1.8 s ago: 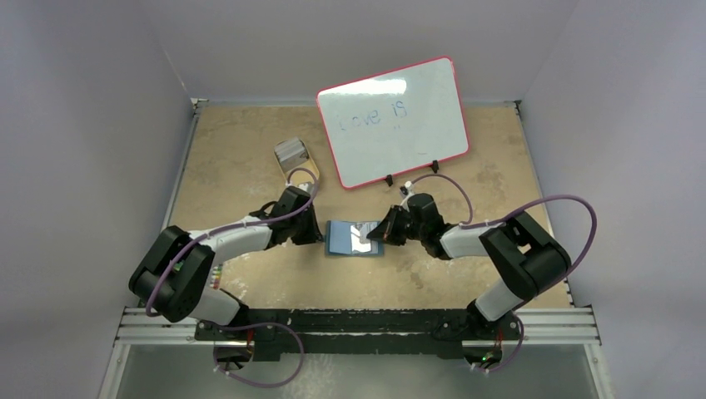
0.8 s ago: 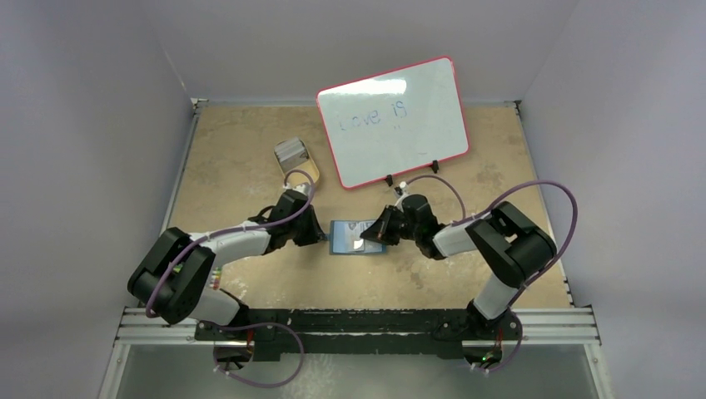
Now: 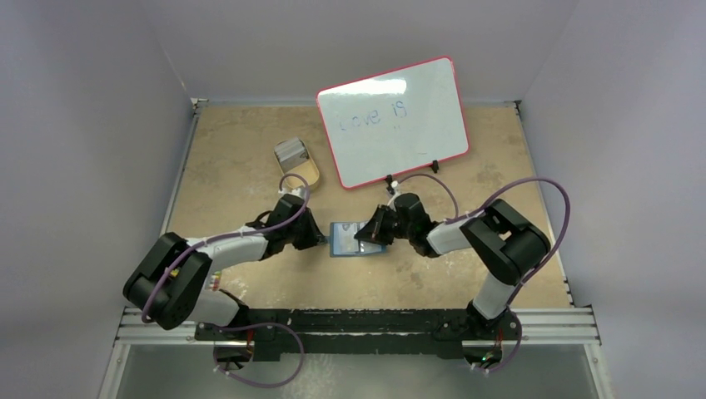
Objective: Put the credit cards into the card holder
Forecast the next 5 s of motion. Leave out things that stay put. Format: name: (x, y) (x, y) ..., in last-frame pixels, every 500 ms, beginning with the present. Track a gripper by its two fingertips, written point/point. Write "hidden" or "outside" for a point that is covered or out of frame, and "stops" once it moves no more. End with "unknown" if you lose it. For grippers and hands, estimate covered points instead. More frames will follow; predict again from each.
robot's right gripper: (355, 236)/(355, 236) (364, 225)/(374, 227) (371, 228)/(382, 231) (370, 227)/(379, 229) (367, 228)/(374, 229) (362, 227)/(371, 229) (359, 226)/(367, 228) (359, 225)/(366, 226) (359, 226)/(363, 227) stops

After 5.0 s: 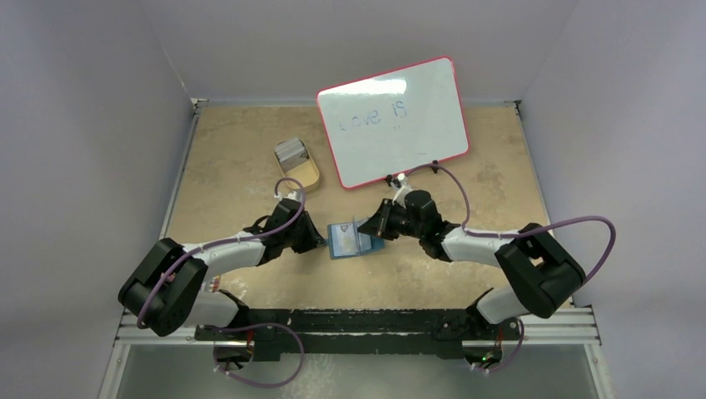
robot's left gripper: (323, 242)/(325, 241) (323, 242)/(325, 242) (324, 242)/(325, 242) (324, 240)/(326, 240) (324, 241)/(325, 240) (320, 242)/(322, 242) (316, 217)/(322, 215) (282, 153)/(302, 155) (279, 146)/(297, 156) (276, 147)/(291, 157) (279, 148)/(287, 154)
robot's right gripper: (358, 229)/(358, 229) (358, 229)/(360, 230) (334, 232)/(349, 231) (337, 234)/(355, 232) (347, 231)/(352, 230) (357, 233)/(357, 233) (349, 226)/(353, 226) (347, 220)/(354, 219) (351, 213)/(359, 211) (355, 211)/(365, 210) (356, 211)/(365, 210)

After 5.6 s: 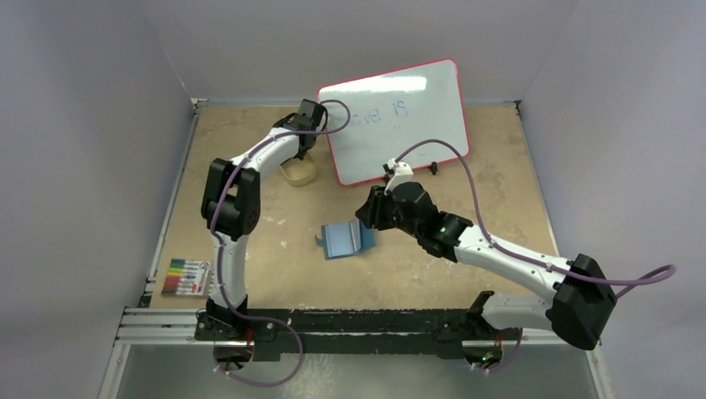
silver patterned credit card: hidden hidden (340, 182) (347, 187) (352, 189) (353, 202) (347, 224) (355, 234) stops
robot's left gripper: (285, 150)/(287, 151) (289, 148)/(290, 148) (327, 177)/(328, 177) (344, 192)/(344, 192) (344, 192)/(345, 192) (321, 208)/(330, 205) (306, 231)/(321, 227) (313, 238)/(315, 237) stops
robot's right gripper: (357, 212)/(367, 210) (355, 213)/(364, 212) (364, 188)/(370, 187) (361, 188)/(364, 188) (361, 187)/(361, 187) (362, 199)/(362, 199) (354, 223)/(354, 223) (360, 231)/(360, 231) stops

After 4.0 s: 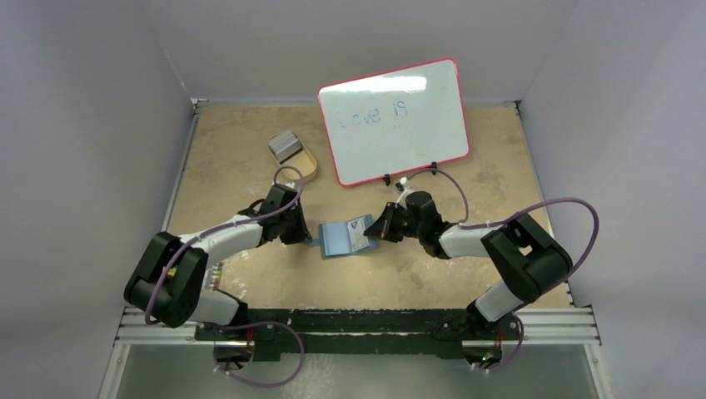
robot's left gripper: (309, 238)/(311, 238) (310, 238)/(312, 238) (310, 238)/(312, 238) (311, 238)/(313, 238) (312, 239)/(314, 239) (319, 238)/(321, 238) stops
robot's right gripper: (364, 232)/(364, 232) (362, 230)/(362, 230) (362, 231)/(362, 231) (361, 233)/(361, 233) (359, 232)/(359, 232) (351, 234)/(351, 234) (352, 222)/(366, 222) (333, 234)/(351, 229) (337, 232)/(353, 227) (340, 231)/(352, 228) (344, 231)/(359, 227)

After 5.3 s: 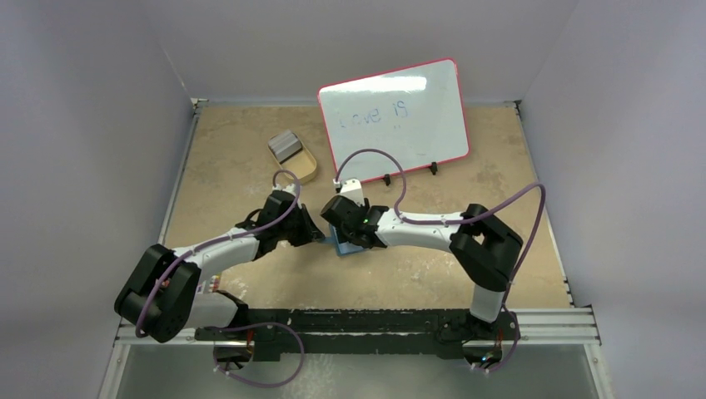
robot's left gripper: (322, 236)/(323, 236) (321, 236)/(323, 235) (317, 240)/(319, 240) (322, 237)/(323, 237) (323, 233)/(325, 233) (300, 197)/(312, 193) (278, 155)/(296, 154) (275, 141)/(292, 146) (273, 143)/(290, 150) (273, 146)/(286, 152) (274, 146)/(282, 150)
robot's right gripper: (346, 230)/(362, 226) (354, 226)/(371, 223) (375, 234)/(392, 231) (360, 216)/(369, 215) (349, 233)/(367, 229) stops

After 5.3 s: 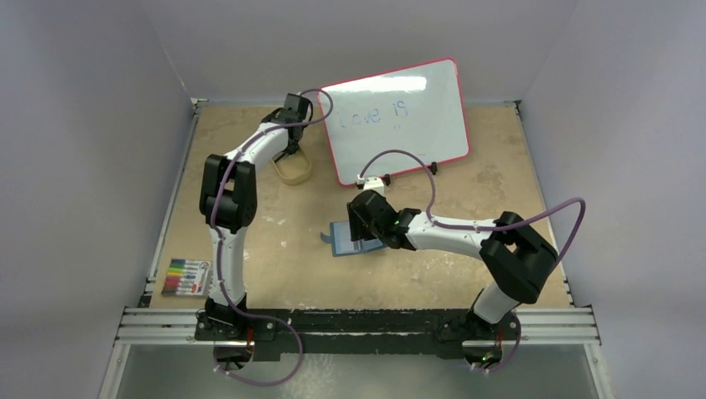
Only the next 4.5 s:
credit card with black stripe: (284, 154) (283, 154) (282, 153) (302, 168) (322, 185) (333, 203) (344, 222) (352, 236) stops
robot's left gripper: (274, 146)/(282, 149) (277, 147)/(281, 149) (281, 149)/(283, 149) (291, 153)/(292, 153) (324, 196)/(325, 196) (347, 219)/(348, 218) (351, 233)/(351, 232) stops
robot's right gripper: (353, 229)/(370, 226) (353, 229)/(370, 226) (353, 229)/(370, 225) (359, 226)/(372, 224) (368, 226)/(377, 225) (373, 233)/(381, 232) stops

